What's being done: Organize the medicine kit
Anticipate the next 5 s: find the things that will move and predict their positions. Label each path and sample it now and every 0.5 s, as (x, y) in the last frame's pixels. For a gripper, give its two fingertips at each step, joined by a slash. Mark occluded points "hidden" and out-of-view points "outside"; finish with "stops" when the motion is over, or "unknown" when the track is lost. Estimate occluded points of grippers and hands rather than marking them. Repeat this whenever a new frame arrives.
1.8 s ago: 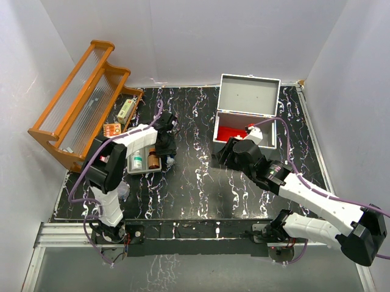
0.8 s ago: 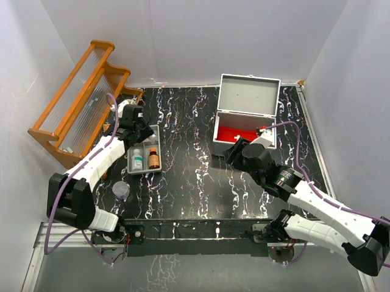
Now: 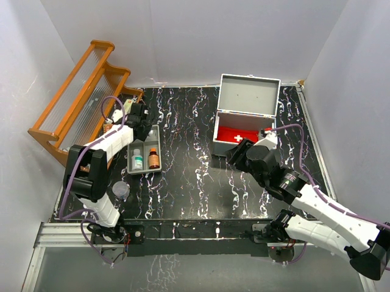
small white tube with blue label: (149, 134) (147, 136) (147, 136) (147, 136) (147, 136) (147, 135) (148, 131) (148, 124) (147, 123) (146, 118) (163, 117)
grey divided tray: (144, 150) (144, 150) (144, 150) (144, 150) (144, 150) (144, 149) (145, 145) (144, 138) (144, 137) (144, 132) (162, 131)
brown bottle with orange cap: (154, 158) (154, 158) (154, 158) (154, 158) (154, 158) (153, 158) (153, 155) (152, 148) (152, 147) (153, 141) (171, 140)
white bottle with green label: (137, 159) (137, 159) (137, 159) (137, 159) (136, 159) (136, 159) (136, 156) (135, 151) (135, 150) (135, 145) (153, 145)
silver metal medicine case: (246, 118) (246, 118) (246, 118) (246, 118) (246, 118) (246, 118) (244, 118) (238, 117) (228, 123) (220, 130) (219, 131)
red first aid pouch: (238, 137) (238, 137) (238, 137) (238, 137) (238, 137) (238, 137) (235, 136) (228, 135) (210, 137) (199, 141) (198, 142)
robot's left gripper: (144, 134)/(146, 128) (141, 139)/(147, 130) (141, 141)/(148, 137) (141, 154)/(146, 153) (142, 157)/(145, 156) (144, 158)/(145, 157) (146, 152)/(147, 152) (145, 147)/(146, 146) (145, 147)/(146, 146) (145, 141)/(146, 140) (155, 138)/(156, 137)
robot's right gripper: (227, 152)/(236, 156) (233, 151)/(243, 155) (240, 148)/(252, 153) (241, 146)/(253, 151) (240, 145)/(252, 150) (265, 126)/(280, 134) (268, 135)/(281, 141) (255, 144)/(262, 147) (217, 156)/(224, 160) (189, 160)/(200, 166) (195, 147)/(206, 153)

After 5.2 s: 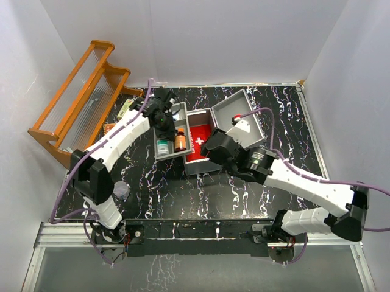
small white tube with blue label: (172, 117) hidden hidden hidden hidden hidden hidden hidden (194, 125) stops
grey divided tray: (171, 131) (184, 133) (197, 135) stops
brown bottle with orange cap: (180, 140) (194, 142) (207, 143) stops
white bottle with green label: (162, 145) (176, 146) (189, 146) (193, 147) stops
robot's left gripper: (172, 140)/(173, 139) (195, 140)/(196, 140) (199, 141)/(200, 141) (199, 143)/(200, 143) (200, 145)/(201, 145) (199, 145)/(202, 145) (198, 138)/(209, 136) (176, 139)/(189, 136) (150, 148)/(168, 142) (149, 147)/(169, 142) (156, 149)/(175, 145)
robot's right gripper: (203, 145)/(214, 150) (226, 140)/(238, 146) (233, 146)/(245, 151) (235, 149)/(247, 153) (235, 149)/(247, 153) (235, 149)/(247, 154) (235, 149)/(247, 154) (232, 146)/(253, 151) (230, 125)/(256, 127) (252, 117)/(276, 123) (242, 125)/(261, 130)

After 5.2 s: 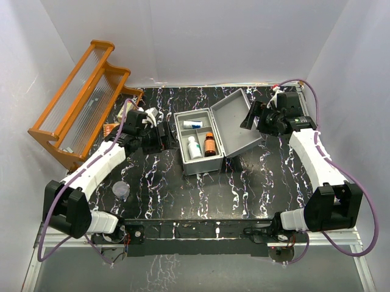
brown bottle with orange cap: (210, 144) (205, 144) (200, 145) hidden hidden hidden hidden hidden hidden hidden hidden
silver metal medicine case: (217, 131) (211, 130) (201, 131) (193, 136) (191, 139) (191, 139) (191, 140) (191, 141) (192, 141) (191, 141) (189, 142)
robot's left gripper: (161, 150)/(178, 146) (169, 149)/(184, 144) (173, 154)/(186, 147) (150, 144)/(164, 137) (153, 120)/(173, 117) (162, 108)/(177, 107) (174, 111)/(179, 111) (167, 119)/(172, 120) (162, 133)/(167, 132) (160, 144)/(165, 142) (150, 133)/(166, 131)
robot's right gripper: (241, 125)/(258, 130) (235, 123)/(251, 127) (212, 125)/(229, 128) (185, 134)/(204, 132) (196, 150)/(213, 150) (203, 161)/(216, 162) (204, 161)/(214, 163) (213, 160)/(223, 161) (224, 147)/(234, 149) (223, 139)/(234, 140) (227, 135)/(239, 138)

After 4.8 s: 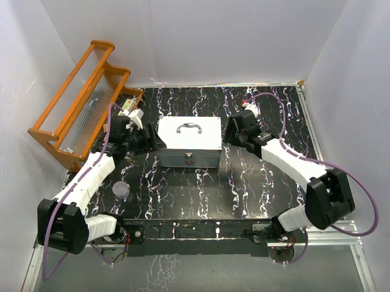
robot's left gripper: (152, 148)/(165, 145) (154, 119)/(170, 118) (167, 118)/(178, 121) (165, 130)/(174, 133) (163, 146)/(173, 146) stops
robot's right gripper: (225, 137)/(237, 140) (223, 153)/(234, 154) (210, 162)/(219, 163) (214, 148)/(223, 149) (217, 144)/(226, 142) (209, 157)/(222, 152) (210, 151)/(223, 147) (212, 150)/(226, 146) (216, 148)/(225, 144) (221, 144)/(227, 142) (219, 139)/(227, 136)

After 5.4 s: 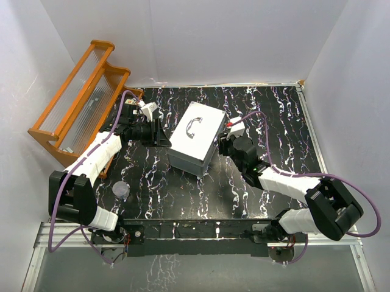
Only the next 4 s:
robot's left gripper: (165, 145)/(171, 144) (165, 145)/(172, 145) (165, 146)/(173, 145) (166, 143)/(175, 141) (168, 143)/(175, 141) (170, 143)/(176, 140) (170, 143)/(178, 139) (144, 132)/(163, 131) (114, 137)/(137, 137)
robot's right gripper: (218, 138)/(226, 136) (215, 141)/(223, 139) (217, 132)/(225, 132) (223, 143)/(227, 144) (217, 140)/(220, 141) (216, 139)/(217, 139) (225, 135)/(227, 136) (248, 137)/(264, 141) (276, 140)/(301, 146)

